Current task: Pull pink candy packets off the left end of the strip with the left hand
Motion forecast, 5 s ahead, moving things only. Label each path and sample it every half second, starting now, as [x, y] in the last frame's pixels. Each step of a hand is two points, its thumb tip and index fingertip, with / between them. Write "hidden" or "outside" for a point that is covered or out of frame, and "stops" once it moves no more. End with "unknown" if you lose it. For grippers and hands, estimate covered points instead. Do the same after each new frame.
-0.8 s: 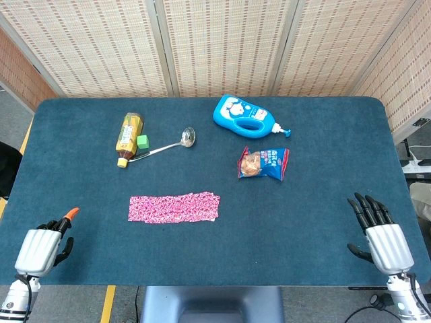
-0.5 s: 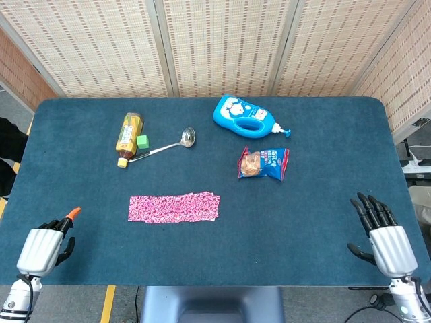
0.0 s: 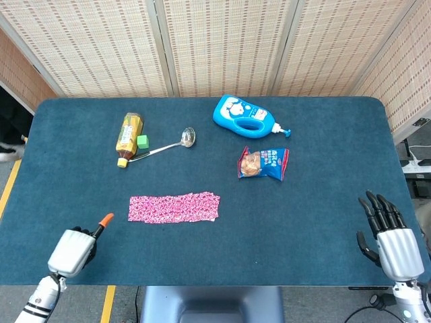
pink patterned packet: [137, 209] [137, 209] [137, 209] [137, 209] [135, 208] [124, 206] [114, 201] [110, 201] stops
left robot hand: [95, 244]/[112, 215] [128, 239]/[143, 215] [134, 235]/[149, 211] [135, 231]/[147, 211] [132, 231]/[141, 215] [123, 229]/[129, 214] [111, 227]/[116, 211] [113, 225]/[120, 203] [135, 238]/[149, 217] [136, 235]/[147, 215] [133, 232]/[142, 213]
right robot hand: [359, 232]/[359, 198] [357, 235]/[356, 200] [355, 236]/[354, 201] [354, 236]/[352, 201] [354, 236]/[352, 201] [353, 236]/[350, 202] [352, 236]/[349, 203] stops

